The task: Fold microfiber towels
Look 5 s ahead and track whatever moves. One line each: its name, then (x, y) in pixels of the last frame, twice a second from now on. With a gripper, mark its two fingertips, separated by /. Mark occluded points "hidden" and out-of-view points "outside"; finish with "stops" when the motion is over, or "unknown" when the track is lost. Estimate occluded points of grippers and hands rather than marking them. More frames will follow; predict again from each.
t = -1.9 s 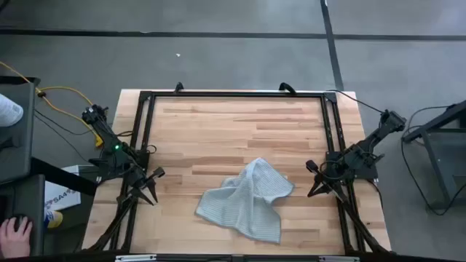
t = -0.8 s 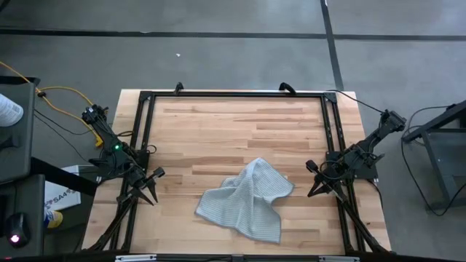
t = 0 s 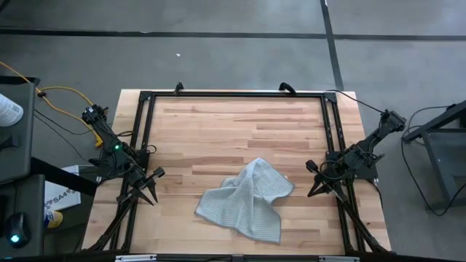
robot's left gripper: (157, 204)/(154, 206) (157, 204)/(154, 206) (157, 204)/(154, 206) (157, 204)/(154, 206) (171, 184)/(169, 188) (177, 171)/(175, 174) (183, 179)/(182, 183) (203, 202)/(203, 206) (206, 211)/(205, 215) (204, 214)/(203, 218) (200, 214)/(199, 218)
robot's right gripper: (308, 196)/(308, 196) (308, 196)/(308, 196) (308, 196)/(308, 196) (309, 196)/(309, 196) (307, 191)/(307, 191) (295, 159)/(295, 159) (283, 162)/(283, 162) (269, 177)/(269, 177) (266, 206)/(266, 206) (265, 216)/(265, 216) (269, 226)/(269, 226)

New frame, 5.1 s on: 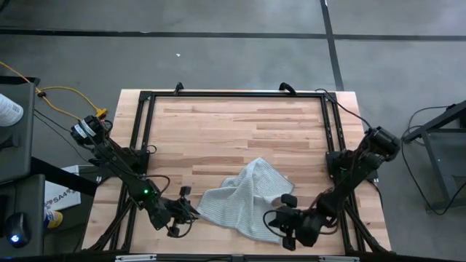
robot's left gripper: (200, 215)/(199, 219) (196, 214)/(195, 218) (197, 213)/(196, 217) (197, 213)/(196, 216) (197, 213)/(196, 216) (197, 212)/(196, 216) (196, 212)/(195, 215) (198, 208)/(197, 211) (202, 210)/(200, 213) stops
robot's right gripper: (270, 225)/(270, 225) (274, 231)/(274, 231) (273, 234)/(273, 234) (275, 235)/(275, 235) (276, 242)/(275, 241) (273, 242)/(273, 236) stops

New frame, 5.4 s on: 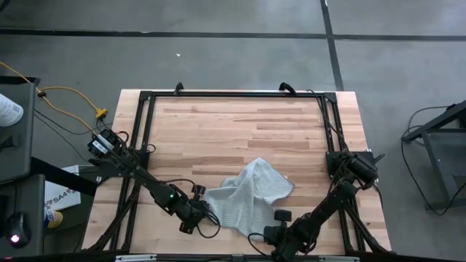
light blue microfiber towel: (248, 201) (247, 197) (245, 191) (243, 180) (241, 166) (240, 143) (245, 120) (243, 126) (242, 128) (245, 110) (239, 134)
robot's left gripper: (202, 211)/(202, 211) (204, 202)/(204, 202) (203, 190)/(203, 190) (200, 172)/(200, 172) (199, 148)/(199, 148) (202, 123)/(202, 123) (204, 98)/(204, 98) (207, 117)/(207, 117) (200, 104)/(200, 104) (203, 88)/(203, 88) (201, 140)/(201, 140)
robot's right gripper: (272, 238)/(272, 238) (268, 223)/(268, 223) (266, 198)/(266, 198) (268, 173)/(268, 173) (272, 147)/(272, 146) (281, 115)/(281, 115) (295, 92)/(295, 92) (288, 109)/(288, 108) (294, 96)/(294, 95) (298, 84)/(298, 84) (280, 128)/(280, 128)

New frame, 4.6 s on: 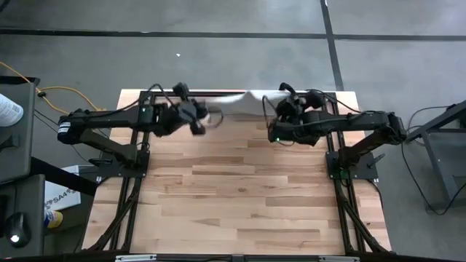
light blue microfiber towel: (245, 105) (237, 144) (239, 150) (238, 152) (235, 153) (233, 155) (233, 161) (234, 167) (234, 173) (235, 181) (235, 184)
robot's left gripper: (205, 101)/(205, 101) (200, 145)/(200, 145) (203, 153)/(203, 153) (203, 94)/(203, 94) (210, 116)/(210, 116) (200, 151)/(200, 151) (199, 172)/(199, 172) (195, 185)/(195, 185) (197, 201)/(197, 201) (194, 212)/(194, 213) (193, 212)/(193, 216)
robot's right gripper: (291, 96)/(291, 96) (279, 135)/(279, 135) (277, 143)/(277, 143) (282, 93)/(283, 93) (266, 105)/(266, 105) (268, 146)/(268, 146) (270, 167)/(270, 167) (270, 187)/(270, 187) (270, 203)/(270, 203) (270, 215)/(270, 214) (274, 222)/(274, 218)

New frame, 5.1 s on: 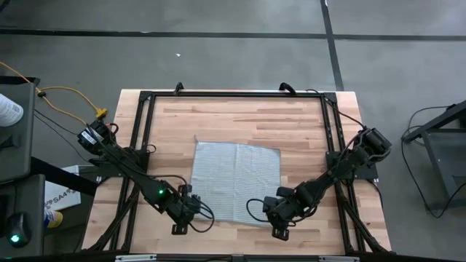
robot's left gripper: (193, 212)/(193, 216) (196, 200)/(195, 204) (195, 198)/(195, 202) (198, 185)/(198, 189) (196, 169)/(196, 173) (191, 161)/(191, 165) (194, 152)/(194, 155) (194, 143)/(194, 146) stops
robot's right gripper: (274, 222)/(274, 217) (268, 206)/(269, 201) (272, 203)/(274, 199) (267, 195)/(268, 191) (268, 178)/(270, 174) (275, 158)/(277, 155) (276, 146)/(279, 142) (278, 144)/(280, 141) (277, 147)/(278, 144) (278, 150)/(281, 144) (276, 152)/(280, 146)

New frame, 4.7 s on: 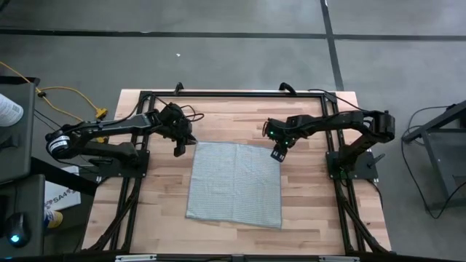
robot's right gripper: (278, 150)/(281, 144) (276, 153)/(279, 147) (276, 154)/(279, 148) (276, 152)/(277, 151) (276, 151)/(278, 149) (279, 155)/(282, 150) (276, 153)/(278, 149) (276, 151)/(276, 150) stops

